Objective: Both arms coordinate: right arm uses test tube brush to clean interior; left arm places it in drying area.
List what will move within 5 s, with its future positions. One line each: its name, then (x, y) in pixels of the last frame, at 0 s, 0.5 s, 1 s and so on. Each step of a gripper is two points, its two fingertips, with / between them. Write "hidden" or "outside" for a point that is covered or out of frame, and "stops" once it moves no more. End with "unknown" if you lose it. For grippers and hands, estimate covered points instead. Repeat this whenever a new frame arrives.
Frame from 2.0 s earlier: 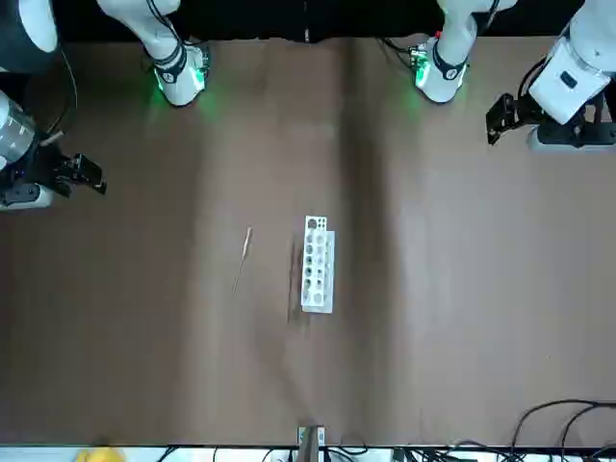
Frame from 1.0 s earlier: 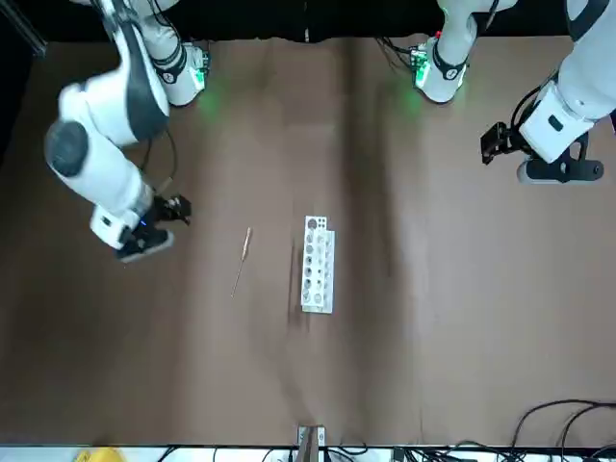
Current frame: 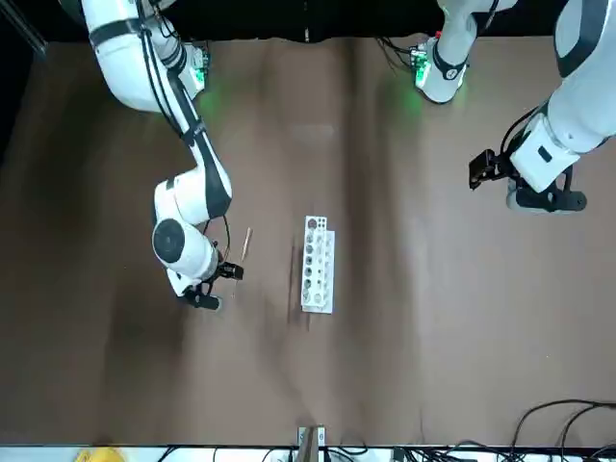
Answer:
thin test tube brush: (243, 261) (243, 261) (243, 261) (243, 261) (240, 258) (235, 253) (231, 248) hidden hidden (280, 255) (286, 257)
left gripper: (242, 275)/(212, 272) (250, 276)/(222, 272) (252, 275)/(228, 272) (246, 274)/(235, 272) (241, 269)/(237, 268) (240, 261)/(236, 262) (238, 254)/(235, 256) (250, 250)/(248, 253) (273, 252)/(273, 256) (283, 253)/(283, 257) (288, 255)/(288, 260)
right gripper: (473, 189)/(510, 193) (457, 192)/(494, 198) (454, 193)/(490, 199) (454, 193)/(491, 198) (454, 193)/(490, 198) (454, 193)/(490, 198) (454, 193)/(491, 198) (458, 195)/(494, 200) stops

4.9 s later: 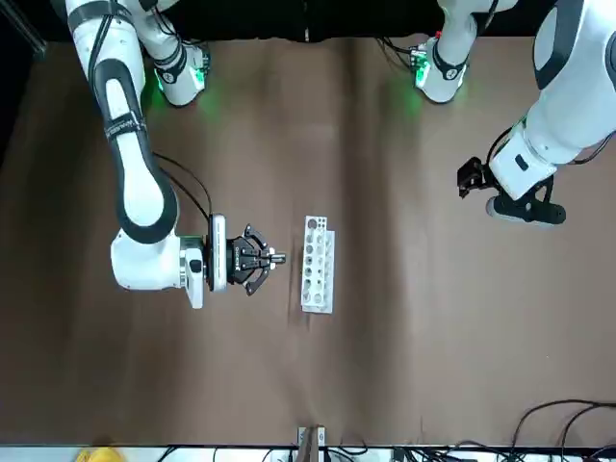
thin test tube brush: (283, 257) (293, 256) (302, 258) (306, 261) (307, 265) (305, 268) (305, 269) (307, 271) (308, 273) (307, 276) (307, 278)
left gripper: (286, 256)/(286, 261) (295, 254)/(295, 258) (305, 255)/(305, 260) (309, 258)/(309, 263) (310, 263)/(310, 267) (307, 266)/(307, 270) (308, 267)/(308, 271) (309, 268)/(309, 272) (310, 271)/(310, 275) (309, 274)/(309, 278) (308, 276)/(308, 280)
right gripper: (462, 197)/(498, 203) (461, 197)/(497, 202) (463, 202)/(500, 206) (461, 204)/(497, 209) (461, 205)/(498, 209) (461, 205)/(497, 210) (458, 205)/(493, 210) (454, 206)/(490, 211) (451, 208)/(486, 214) stops

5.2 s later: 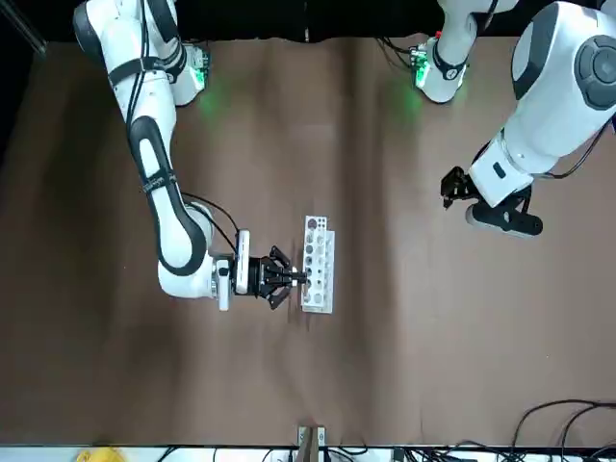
thin test tube brush: (307, 279) (307, 280) (306, 281) (306, 282) (307, 281) (307, 280) (306, 278) (305, 276) (303, 275) (300, 275) (278, 284)
left gripper: (308, 276)/(308, 280) (307, 278)/(307, 282) (307, 279)/(307, 283) (306, 280)/(306, 284) (307, 279)/(307, 283) (308, 278)/(308, 282) (308, 276)/(308, 280) (307, 274)/(307, 278) (305, 274)/(305, 277) (301, 274)/(301, 278) (280, 284)/(280, 288)
right gripper: (446, 208)/(480, 214) (445, 209)/(480, 215) (445, 210)/(480, 216) (445, 211)/(479, 217) (445, 211)/(480, 217) (446, 212)/(480, 218) (449, 211)/(484, 216) (452, 210)/(487, 214) (450, 210)/(483, 219) (444, 211)/(473, 230) (428, 212)/(446, 246)

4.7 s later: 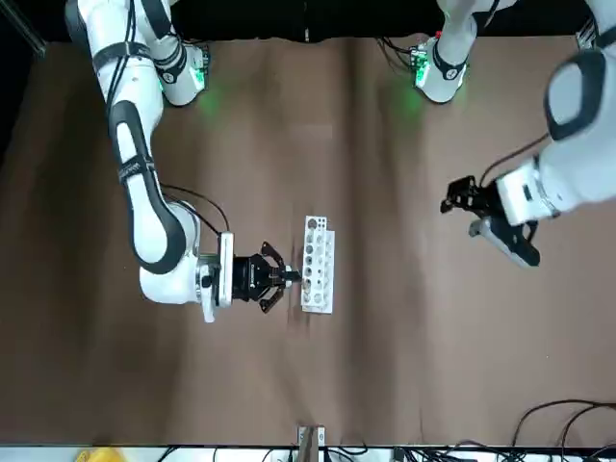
thin test tube brush: (298, 275) (267, 289) (238, 291) (210, 287) (220, 278) (234, 269) (238, 268) stops
left gripper: (300, 274)/(300, 278) (270, 289)/(270, 293) (243, 294)/(243, 298) (217, 294)/(216, 297) (228, 291)/(226, 294) (241, 285)/(238, 287) (242, 282)/(238, 283) (241, 284)/(237, 284) (243, 284)/(233, 284) (239, 289)/(215, 287) (208, 288)/(175, 289)
right gripper: (442, 211)/(470, 234) (422, 212)/(434, 252) (403, 227)/(407, 273) (384, 248)/(385, 295) (359, 258)/(359, 303) (337, 269)/(338, 313) (320, 267)/(321, 309) (311, 265)/(312, 306) (306, 269)/(307, 309) (303, 271)/(304, 307) (301, 277)/(303, 304)

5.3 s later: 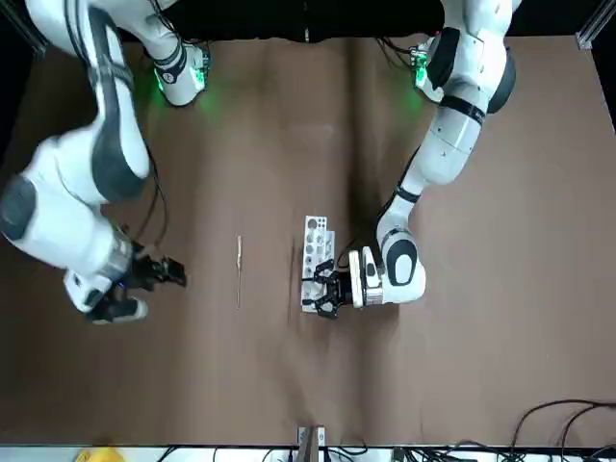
clear glass test tube: (308, 286) (310, 291) (311, 293) (310, 293) (308, 294) (305, 294) (304, 290) (305, 282) (310, 279) (319, 280) (329, 276)
left gripper: (185, 283)/(150, 287) (125, 229)/(88, 231) (98, 190)/(59, 193) (101, 172)/(61, 176) (104, 160)/(63, 166) (103, 151)/(62, 156) (103, 151)/(62, 156) (100, 155)/(59, 160) (105, 156)/(64, 160) (108, 155)/(68, 159) (115, 152)/(75, 158)
right gripper: (301, 280)/(303, 302) (308, 286)/(305, 302) (310, 288)/(306, 301) (310, 289)/(306, 302) (307, 289)/(303, 303) (302, 288)/(300, 302) (299, 286)/(299, 299) (299, 282)/(299, 294) (306, 287)/(306, 292) (316, 296)/(316, 292) (326, 291)/(327, 282)

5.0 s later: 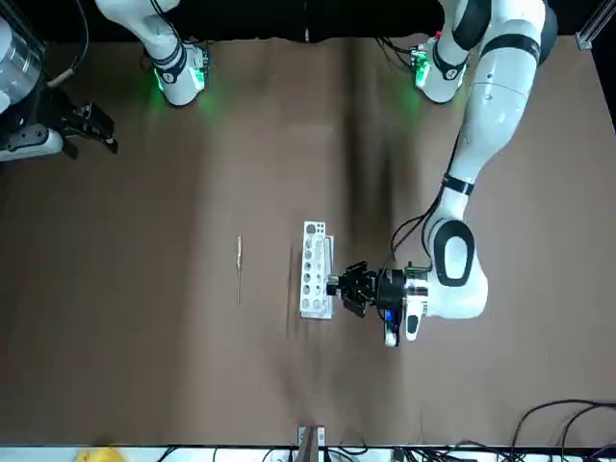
clear glass test tube: (329, 276) (340, 282) (336, 285) (337, 289) (336, 291) (334, 290) stops
right gripper: (326, 291)/(327, 282) (337, 296)/(339, 285) (331, 296)/(334, 285) (333, 300)/(336, 287) (332, 301)/(336, 288) (330, 299)/(334, 286) (328, 297)/(331, 284) stops

